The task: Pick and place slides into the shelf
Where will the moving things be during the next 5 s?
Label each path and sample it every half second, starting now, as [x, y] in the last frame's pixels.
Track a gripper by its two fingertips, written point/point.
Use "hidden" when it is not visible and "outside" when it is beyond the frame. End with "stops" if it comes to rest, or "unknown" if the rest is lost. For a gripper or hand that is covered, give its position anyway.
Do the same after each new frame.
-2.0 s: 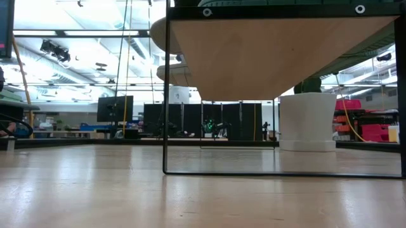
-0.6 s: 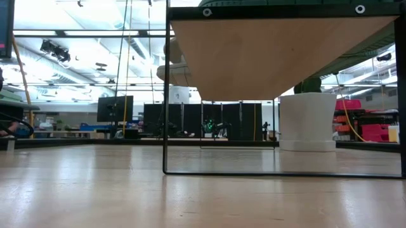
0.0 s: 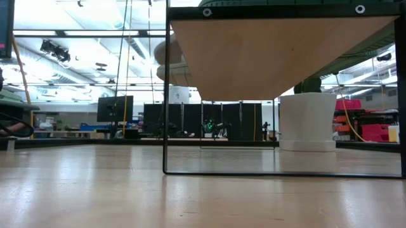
beige slide sandal: [224, 46] [213, 56] [209, 65] [212, 72] [214, 74] [216, 75] stops
beige slide sandal: [212, 75] [212, 75] [210, 77] [206, 82] [205, 84] [208, 85] stops
robot's right gripper: [245, 16]/[242, 15] [236, 31]/[234, 30] [237, 37]/[235, 35] [239, 40]/[236, 39] [246, 61]/[243, 59] [251, 62]/[248, 61] [256, 65]/[252, 63] [260, 65]/[254, 64] [267, 68]/[255, 64] [269, 58]/[257, 53] [249, 24]/[237, 20]

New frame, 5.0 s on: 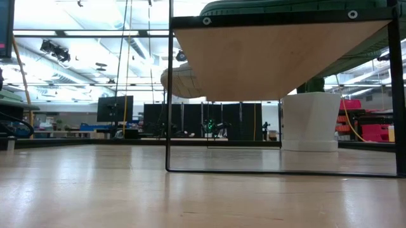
robot's left gripper: outside outside [161, 40]/[168, 36] [162, 25]/[168, 18] [151, 15]/[154, 5] [152, 1]/outside outside stops
robot's right gripper: [249, 24]/[237, 20] [223, 10]/[222, 16] [220, 4]/[221, 13] [232, 21]/[236, 28] outside/[244, 8] [226, 19]/[234, 29] [217, 32]/[227, 41] [215, 39]/[224, 48] [212, 41]/[221, 50] [211, 41]/[215, 45] [217, 45]/[217, 45]

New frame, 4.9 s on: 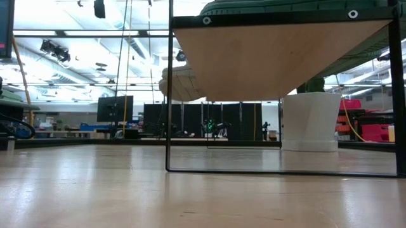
beige slide sandal: [208, 84] [206, 85] [204, 86] [195, 100] [189, 110] stops
robot's left gripper: outside outside outside outside outside outside outside outside stops
robot's right gripper: [217, 46]/[217, 46] [216, 44]/[216, 44] [216, 42]/[216, 42] [221, 34]/[224, 37] [229, 34]/[230, 35] [213, 15]/[221, 29] [210, 7]/[217, 18] [199, 7]/[207, 18] outside/[217, 11] [190, 35]/[212, 52] [194, 35]/[215, 50]

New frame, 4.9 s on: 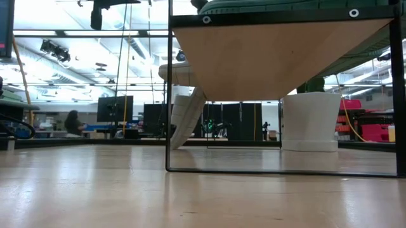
beige slide sandal: [189, 111] [189, 111] [189, 111] [189, 111] [188, 110] [184, 108] [183, 103] [187, 93] [195, 89] [202, 84] [206, 85]
robot's right gripper: [194, 37]/[215, 52] [203, 42]/[223, 53] [200, 53]/[220, 63] [203, 56]/[218, 63] [206, 57]/[216, 62] [208, 58]/[214, 61] [208, 56]/[214, 59] [216, 42]/[221, 45] [226, 39]/[232, 42] [230, 33]/[235, 36] [240, 37]/[246, 39]

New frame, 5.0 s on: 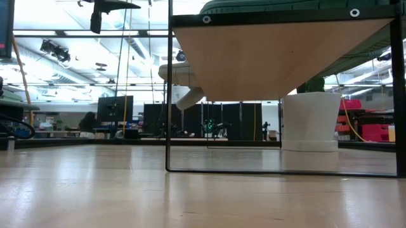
beige slide sandal: [206, 85] [209, 87] [211, 86] [213, 84] stops
robot's right gripper: [240, 37]/[246, 39] [251, 42]/[257, 44] [261, 59]/[267, 59] [269, 71]/[275, 71] [269, 71]/[276, 71] [268, 72]/[282, 71] [269, 72]/[280, 71] [265, 66]/[274, 66] [267, 37]/[273, 38] outside [363, 9]/[380, 10]

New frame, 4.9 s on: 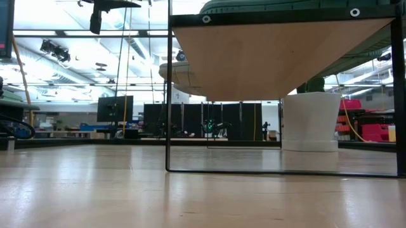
robot's left gripper: [140, 5]/outside [140, 4]/outside [140, 4]/outside [140, 4]/outside [140, 4]/outside [140, 4]/[141, 0] [141, 4]/[141, 0] [140, 3]/[141, 2] [139, 5]/[139, 5] [139, 6]/[139, 4] [150, 14]/[151, 12]
robot's right gripper: [369, 3]/[381, 4] [372, 33]/[394, 31] [360, 36]/[379, 35] [341, 35]/[358, 37] [335, 33]/[352, 36] [334, 32]/[353, 35] [372, 15]/[374, 15] [355, 12]/[355, 12] [344, 7]/[344, 7] [339, 4]/[339, 4] [334, 12]/[334, 12]

